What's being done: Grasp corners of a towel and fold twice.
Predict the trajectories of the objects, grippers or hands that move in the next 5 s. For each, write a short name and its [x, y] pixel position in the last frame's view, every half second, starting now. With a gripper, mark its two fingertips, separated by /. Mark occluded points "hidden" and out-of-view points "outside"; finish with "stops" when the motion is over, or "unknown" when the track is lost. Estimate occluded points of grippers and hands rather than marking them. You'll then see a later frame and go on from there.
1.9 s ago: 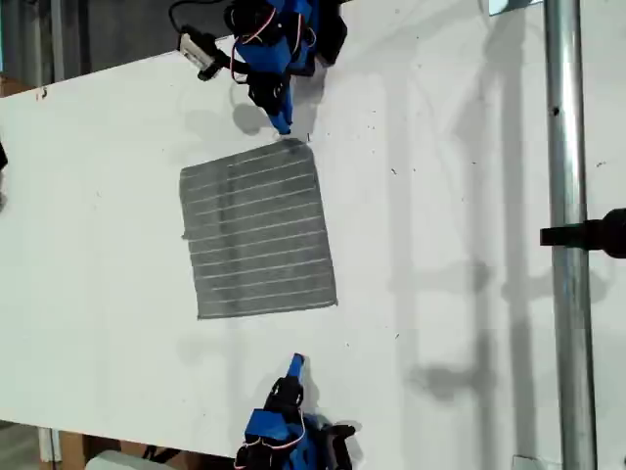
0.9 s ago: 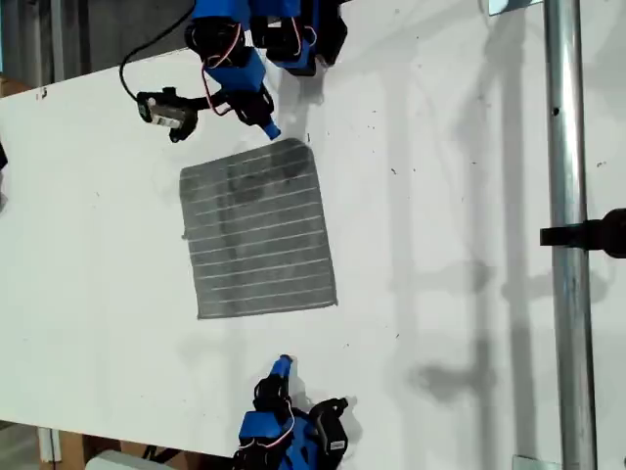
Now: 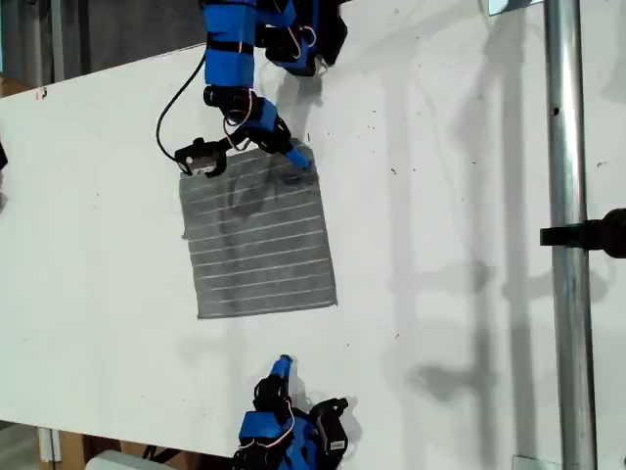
robot's left gripper: [287, 358]/[287, 357] [287, 358]/[287, 357] [287, 358]/[287, 357] [287, 358]/[287, 357] [287, 358]/[287, 357] [287, 358]/[287, 357] [288, 358]/[288, 358] [287, 358]/[287, 358] [279, 359]/[279, 359] [267, 330]/[267, 330] [289, 298]/[311, 273]
robot's right gripper: [288, 143]/[273, 121] [293, 139]/[281, 117] [291, 146]/[290, 144] [294, 152]/[294, 151] [280, 138]/[264, 108] [278, 139]/[264, 109] [284, 137]/[274, 113] [290, 150]/[288, 146] [290, 153]/[289, 153] stops

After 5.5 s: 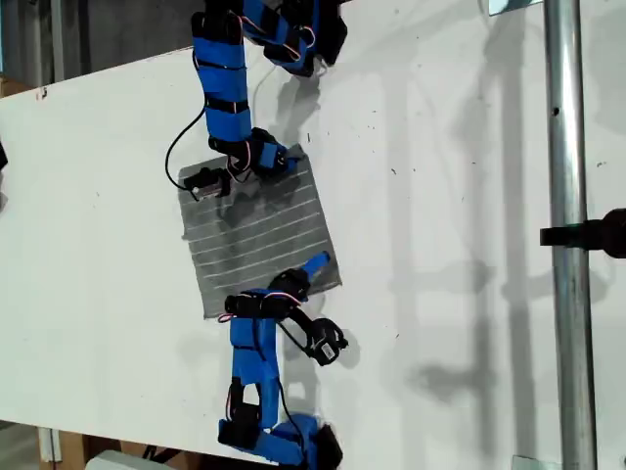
robot's left gripper: [301, 295]/[325, 265] [321, 298]/[341, 274] [315, 296]/[340, 267] [306, 289]/[328, 260] [305, 291]/[314, 279] [310, 297]/[314, 291] [309, 299]/[311, 297] [310, 304]/[332, 281] [315, 281]/[334, 263] [316, 282]/[320, 278] [310, 293]/[311, 292]

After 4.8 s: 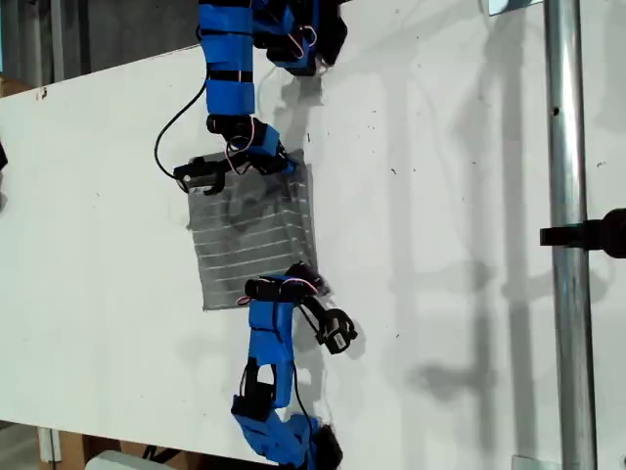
gray striped towel: [254, 228] [271, 223] [263, 220] [257, 223] [257, 224] [257, 224] [258, 224] [258, 224] [257, 224] [245, 222] [241, 222]
robot's left gripper: [314, 288]/[315, 287] [309, 297]/[310, 297] [287, 302]/[288, 301] [241, 301]/[242, 300] [240, 300]/[241, 300] [249, 299]/[249, 298] [250, 300]/[251, 300] [251, 300]/[251, 299] [252, 299]/[253, 299] [227, 296]/[227, 296] [204, 300]/[204, 300]
robot's right gripper: [290, 160]/[290, 160] [311, 162]/[311, 162] [287, 147]/[287, 146] [245, 129]/[245, 129] [241, 147]/[241, 142] [261, 161]/[259, 139] [266, 164]/[264, 141] [261, 165]/[260, 164] [255, 155]/[255, 155] [223, 149]/[223, 148] [191, 157]/[191, 157]

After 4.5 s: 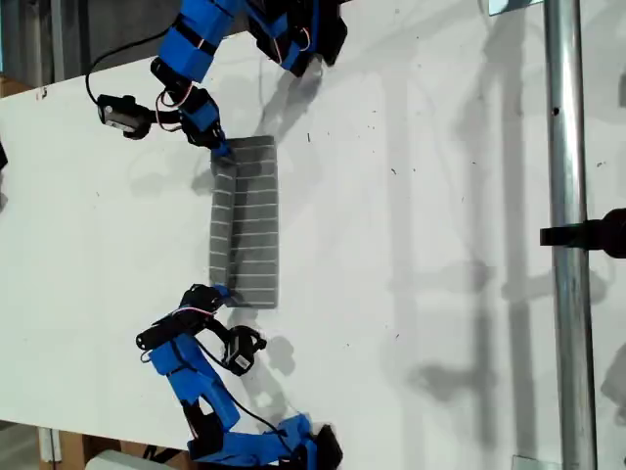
gray striped towel: [245, 222] [241, 222] [238, 222] [241, 223] [241, 226] [240, 227] [240, 227] [240, 227] [240, 228] [240, 228] [251, 190]
robot's left gripper: [224, 297]/[225, 296] [205, 301]/[205, 300] [246, 299]/[246, 299] [253, 303]/[266, 280] [228, 325]/[247, 288] [251, 341]/[270, 303] [256, 353]/[263, 339] stops
robot's right gripper: [221, 150]/[221, 149] [192, 157]/[192, 156] [235, 151]/[235, 150] [241, 146]/[241, 142] [233, 128]/[234, 104] [240, 121]/[243, 95] [229, 141]/[237, 117] [222, 117]/[232, 91] [237, 143]/[243, 115] [241, 160]/[244, 136] [245, 124]/[245, 123]

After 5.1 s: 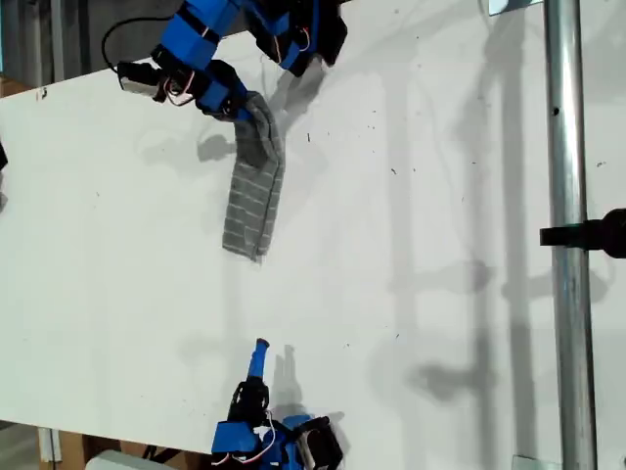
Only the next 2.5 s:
gray striped towel: [254, 180] [249, 204] [245, 225] [245, 234] stops
robot's left gripper: [258, 350]/[263, 341] [258, 350]/[263, 342] [256, 350]/[260, 344] [255, 347]/[258, 343] [270, 341]/[271, 337] [297, 359]/[296, 352]
robot's right gripper: [246, 113]/[247, 112] [237, 188]/[237, 187] [221, 223]/[224, 210] [181, 217]/[187, 208] [230, 137]/[230, 137] [272, 122]/[274, 117]

